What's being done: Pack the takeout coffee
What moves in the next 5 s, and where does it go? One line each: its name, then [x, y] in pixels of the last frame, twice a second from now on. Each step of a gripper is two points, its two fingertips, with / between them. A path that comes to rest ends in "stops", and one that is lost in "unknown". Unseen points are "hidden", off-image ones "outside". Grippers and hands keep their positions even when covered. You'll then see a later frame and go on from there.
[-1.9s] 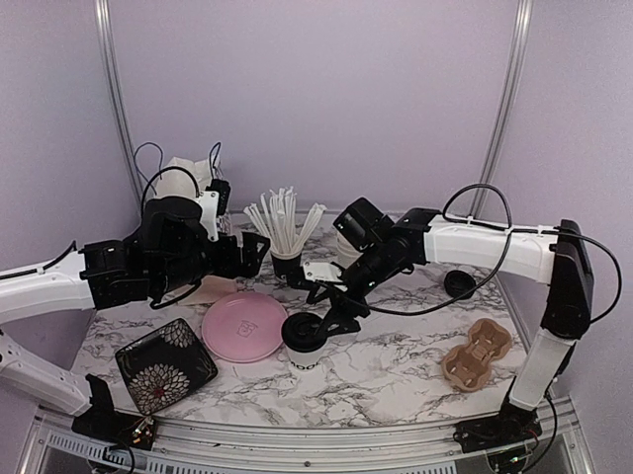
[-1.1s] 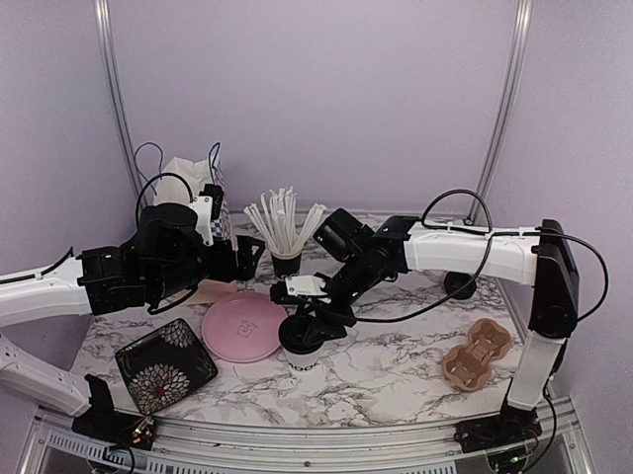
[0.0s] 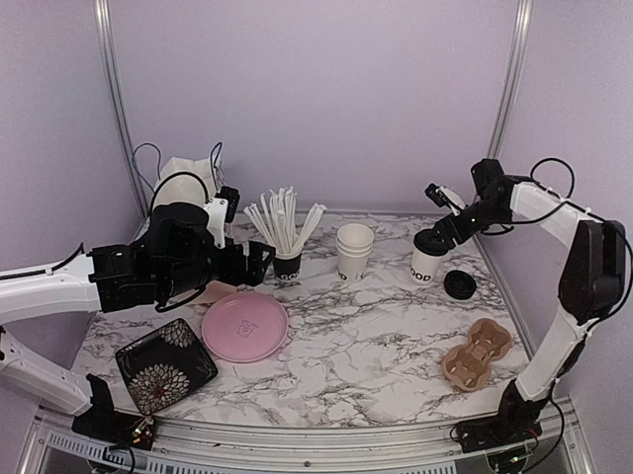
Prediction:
robot's left gripper: [233, 243]/[274, 251] [246, 248]/[287, 258] [256, 252]/[295, 263] [259, 255]/[295, 266] [257, 255]/[293, 265] [256, 257]/[291, 267] [255, 257]/[291, 267] [255, 257]/[291, 267] [260, 268]/[295, 279] [281, 261]/[314, 260] [310, 257]/[331, 249]
robot's right gripper: [426, 244]/[439, 235] [421, 242]/[436, 236] [420, 241]/[438, 233] [388, 228]/[396, 217] [349, 241]/[353, 231] [345, 246]/[348, 239] [347, 246]/[348, 244] [348, 245]/[348, 245] [355, 228]/[355, 228] [352, 238]/[352, 238] [354, 241]/[354, 241]

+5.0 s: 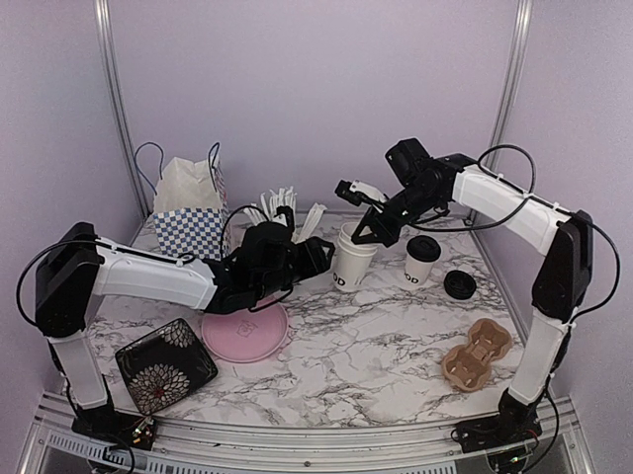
white paper cup: [354, 252] [356, 248] [356, 246] [355, 244] [351, 288] [343, 327] [332, 341] [332, 347] stops
robot's left gripper: [311, 256]/[332, 247] [326, 256]/[345, 246] [323, 263]/[341, 253] [320, 263]/[338, 253] [299, 242]/[332, 234] [280, 250]/[317, 248] [281, 239]/[317, 238] [279, 240]/[315, 241] [267, 239]/[305, 245] [241, 231]/[283, 238] [242, 236]/[284, 245]
robot's right gripper: [354, 241]/[354, 241] [352, 243]/[353, 243] [353, 243]/[353, 243] [351, 239]/[352, 239] [365, 217]/[365, 217] [349, 348]/[349, 348] [337, 349]/[337, 349] [339, 358]/[336, 349] [394, 290]/[395, 269] [458, 288]/[464, 278] [458, 298]/[465, 289]

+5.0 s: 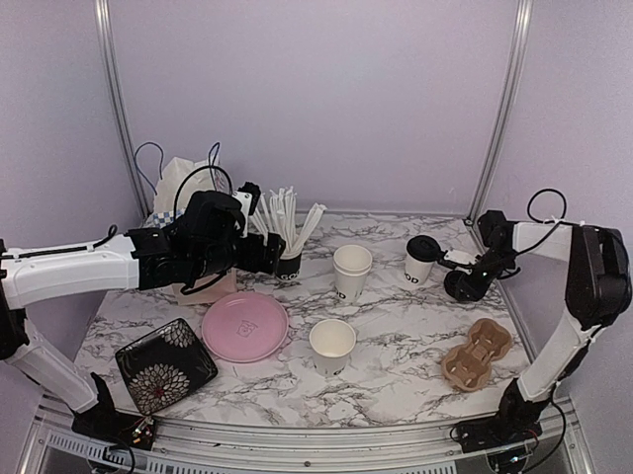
black plastic lid: [460, 283] [460, 283] [460, 283] [460, 283] [460, 283] [460, 283] [451, 271] [440, 257] [427, 244] [381, 242] [376, 247]
robot's left gripper: [243, 237]/[284, 245] [243, 238]/[284, 247] [244, 242]/[285, 251] [246, 243]/[286, 252] [243, 247]/[283, 255] [244, 247]/[284, 255] [245, 248]/[284, 256] [251, 251]/[289, 260] [303, 250]/[331, 280] [334, 236]/[363, 280] [349, 229]/[382, 272]
robot's right gripper: [458, 298]/[464, 289] [457, 295]/[461, 288] [456, 293]/[460, 288] [459, 288]/[463, 280] [457, 297]/[462, 288] [458, 298]/[461, 292] [459, 299]/[461, 296] [464, 279]/[465, 277] [430, 256]/[428, 253] [397, 255]/[393, 252] [394, 259]/[390, 257]

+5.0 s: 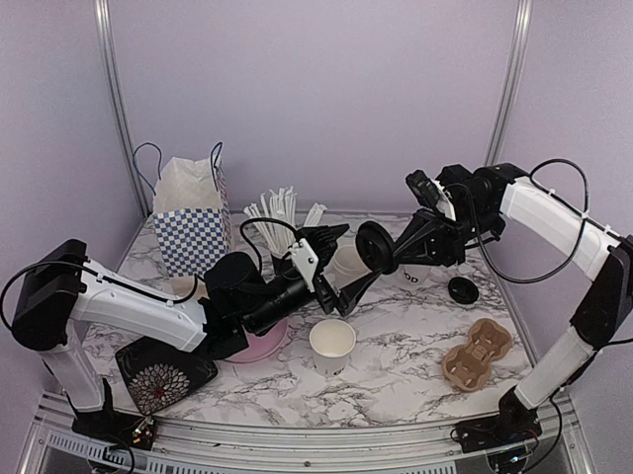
black plastic lid: [376, 247] [379, 246] [378, 247] [362, 261] [338, 301] [334, 323] [332, 334] stops
robot's left gripper: [348, 229]/[381, 273] [357, 233]/[388, 274] [364, 234]/[390, 266] [345, 243]/[371, 272] [315, 297]/[337, 323] [316, 320]/[335, 346] [320, 315]/[340, 342] [326, 318]/[346, 344] [322, 318]/[342, 344] stops
robot's right gripper: [394, 259]/[390, 256] [394, 259]/[390, 256] [394, 259]/[390, 256] [407, 268]/[399, 253] [393, 271]/[406, 249] [392, 268]/[409, 249] [391, 270]/[406, 251] [391, 277]/[405, 258] [390, 279]/[403, 260] stops

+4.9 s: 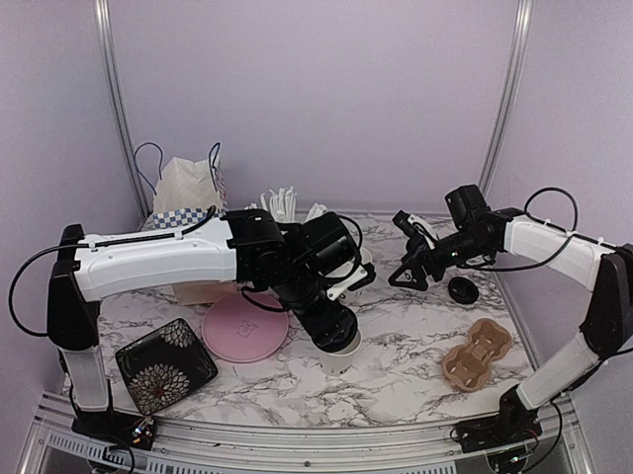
robot's left gripper: [322, 313]/[343, 339] [325, 316]/[345, 342] [330, 315]/[350, 340] [334, 313]/[357, 343] [325, 289]/[357, 323] [309, 310]/[341, 324] [323, 318]/[350, 327] [322, 328]/[346, 335] [321, 326]/[342, 332] [308, 300]/[338, 309] [295, 322]/[312, 319]
robot's right gripper: [390, 282]/[403, 263] [391, 283]/[403, 263] [391, 286]/[403, 266] [391, 287]/[403, 268] [406, 247]/[424, 230] [394, 303]/[400, 299] [374, 334]/[376, 332] [367, 341]/[367, 340] [362, 335]/[362, 336] [362, 324]/[361, 323] [361, 323]/[361, 322]

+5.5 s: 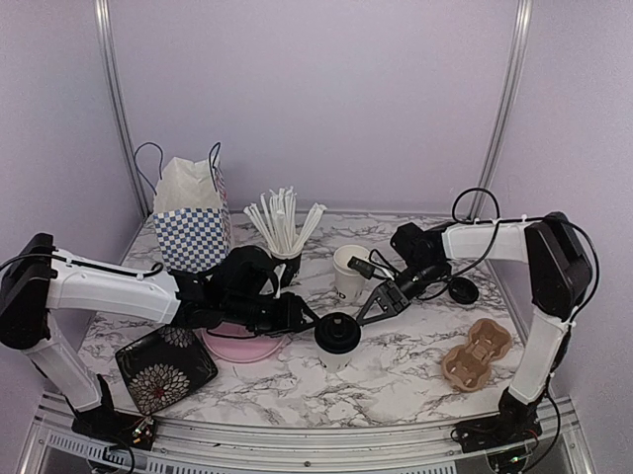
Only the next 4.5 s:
white paper cup: [336, 344] [337, 344] [338, 344] [337, 343] [338, 343] [338, 343] [337, 341] [336, 340] [334, 335] [330, 330]
black plastic lid: [337, 333] [338, 334] [339, 334] [339, 332] [339, 331] [339, 331] [338, 330] [337, 329] [336, 325] [331, 319]
robot's left gripper: [305, 325]/[318, 322] [304, 324]/[316, 322] [309, 331]/[320, 328] [312, 324]/[322, 323] [314, 296]/[334, 296] [296, 336]/[322, 333] [307, 340]/[329, 338] [314, 339]/[333, 338] [310, 327]/[331, 330] [305, 295]/[333, 303]
robot's right gripper: [358, 323]/[359, 322] [358, 323]/[359, 322] [358, 325]/[358, 325] [359, 326]/[360, 327] [366, 330]/[366, 329] [363, 316]/[365, 314] [355, 318]/[357, 317] [354, 321]/[356, 321] [356, 318]/[358, 317] [363, 311]/[364, 306]

